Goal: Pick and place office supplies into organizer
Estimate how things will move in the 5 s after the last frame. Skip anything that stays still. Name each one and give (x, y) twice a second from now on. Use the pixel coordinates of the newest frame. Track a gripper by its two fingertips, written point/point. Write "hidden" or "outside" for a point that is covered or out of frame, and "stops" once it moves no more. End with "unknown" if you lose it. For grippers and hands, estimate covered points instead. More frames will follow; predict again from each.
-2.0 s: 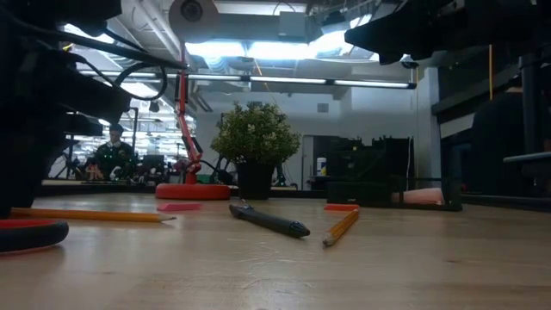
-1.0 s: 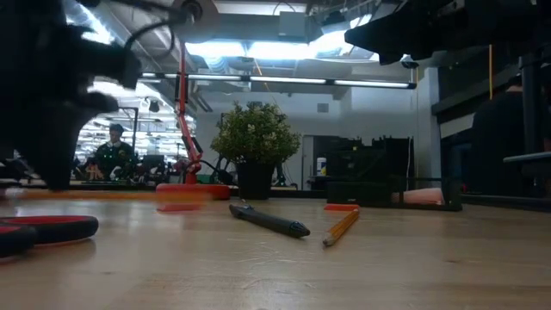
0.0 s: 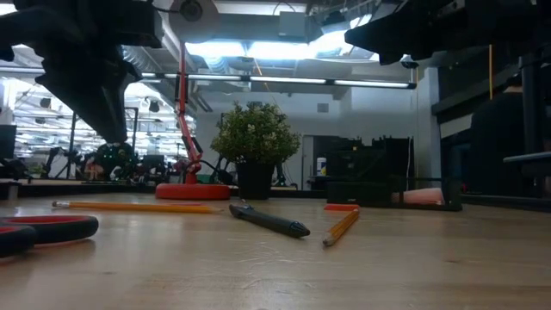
yellow pencil: (138, 207) (138, 207) (138, 207) (138, 207) (138, 207) (135, 207) (132, 208) (132, 208) (148, 180) (183, 126) (224, 66)
robot's left gripper: (124, 142)/(118, 143) (139, 173)/(130, 175) (134, 198)/(125, 202) (130, 211)/(120, 217) (132, 209)/(123, 214) (131, 210)/(123, 214) (126, 212)/(125, 213) (125, 212)/(124, 213) (137, 187)/(135, 188) (169, 135)/(168, 135) (227, 64)/(227, 63)
robot's right gripper: (344, 45)/(344, 45) (345, 48)/(345, 48) (346, 57)/(346, 57) (346, 57)/(346, 57) (346, 57)/(346, 58) (347, 58)/(346, 58) (347, 58)/(346, 58) (347, 58)/(346, 58) (347, 58)/(346, 58) (345, 52)/(345, 52) (344, 39)/(344, 40)

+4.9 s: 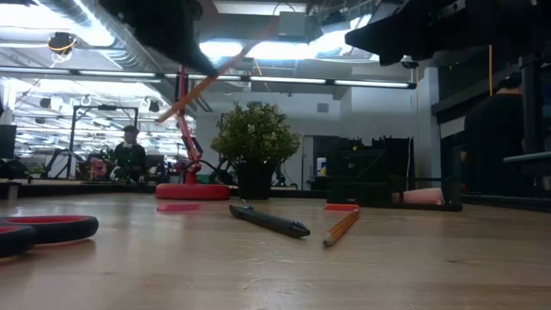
yellow pencil: (219, 72) (246, 43) (269, 23) (286, 14) (291, 9) (292, 9) (295, 12) (309, 24) (323, 35) (345, 69) (356, 90)
robot's left gripper: (218, 75)/(217, 74) (258, 26)/(258, 25) (273, 7)/(273, 6) (292, 5)/(293, 4) outside (294, 0)/outside (294, 5)/(294, 3) (281, 6)/(281, 2) (276, 20)/(276, 20) (271, 34)/(271, 34) (247, 42)/(247, 42)
robot's right gripper: (345, 46)/(344, 46) (345, 13)/(344, 14) outside outside outside outside outside outside (318, 21)/(318, 22) (338, 58)/(338, 59) (349, 71)/(350, 71)

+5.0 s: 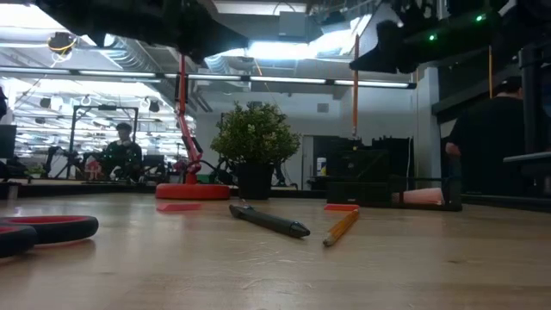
yellow pencil: (356, 90) (355, 112) (353, 127) (359, 138) (364, 149) (368, 157) (371, 161) stops
robot's left gripper: (247, 42)/(247, 42) (247, 42)/(247, 42) (247, 42)/(247, 42) (246, 43)/(246, 43) (246, 45)/(246, 45) (246, 46)/(246, 46) (244, 34)/(244, 34) (225, 22)/(224, 22) (206, 40)/(206, 39) stops
robot's right gripper: (349, 71)/(350, 71) (345, 98)/(346, 98) (341, 115)/(342, 115) (339, 122)/(340, 122) (339, 126)/(345, 127) (332, 100)/(337, 102) (322, 55)/(322, 60) (333, 48)/(333, 48) (364, 75)/(363, 75) (361, 92)/(352, 95) (371, 171)/(351, 169)

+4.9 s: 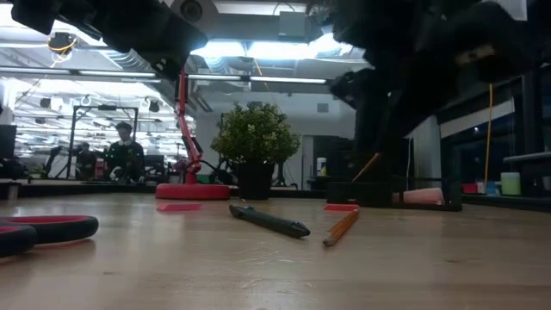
yellow pencil: (342, 226) (342, 226) (342, 226) (339, 226) (336, 226) (325, 223) (325, 223) (325, 223) (328, 223) (337, 217) (322, 199)
black pen: (269, 221) (269, 221) (269, 221) (269, 221) (269, 221) (239, 221) stops
robot's left gripper: (205, 43)/(205, 43) (201, 53)/(201, 52) (199, 57)/(199, 57) (199, 58)/(199, 57) (197, 62)/(197, 62) stops
robot's right gripper: (376, 165)/(356, 164) (364, 189)/(337, 184) (357, 227)/(331, 217) (346, 235)/(327, 228) (352, 254)/(333, 247) (344, 251)/(339, 250) (351, 253)/(345, 251) (349, 253)/(345, 252) (349, 251)/(347, 250) (354, 230)/(352, 230) (339, 181)/(338, 181)

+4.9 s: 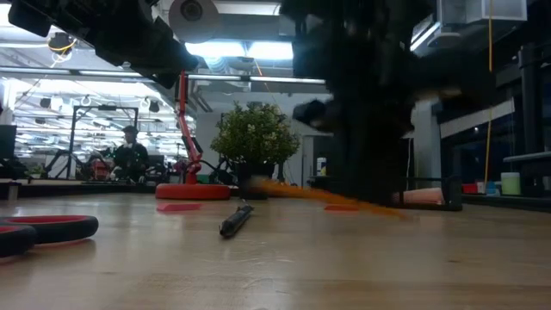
yellow pencil: (331, 198) (290, 205) (265, 208) (265, 208) (265, 208) (265, 208) (265, 208) (266, 208) (267, 208) (271, 209) (274, 209)
robot's left gripper: (196, 66)/(195, 66) (195, 67)/(195, 67) (195, 68)/(194, 68) (191, 74)/(191, 74) (191, 75)/(191, 75) (191, 75)/(191, 75) (189, 75)/(189, 75) (185, 71)/(184, 71) stops
robot's right gripper: (345, 200)/(344, 200) (326, 169)/(325, 169) (281, 170)/(276, 168) (278, 193)/(269, 189) (270, 222)/(262, 218) (278, 234)/(269, 229) (280, 234)/(272, 230) (279, 234)/(274, 231) (278, 233)/(276, 232) (278, 235)/(277, 234) (285, 229)/(283, 228)

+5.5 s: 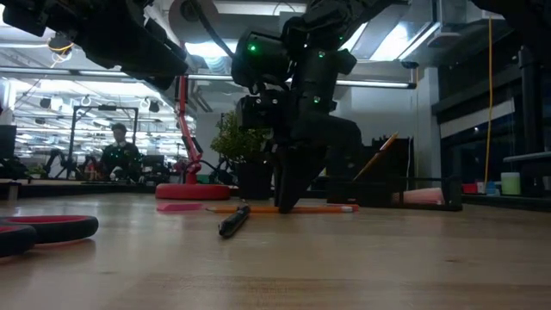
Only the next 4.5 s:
yellow pencil: (280, 209) (281, 210) (282, 210) (282, 210) (282, 210) (289, 209) (296, 208) (293, 205) (288, 144) (308, 73)
robot's right gripper: (292, 231)/(288, 229) (292, 232)/(288, 229) (292, 231)/(290, 230) (291, 231)/(290, 230) (291, 231)/(290, 230) (290, 228)/(289, 228) (295, 215)/(294, 214) (291, 212)/(290, 212) (282, 149)/(281, 149) (292, 67)/(291, 68)

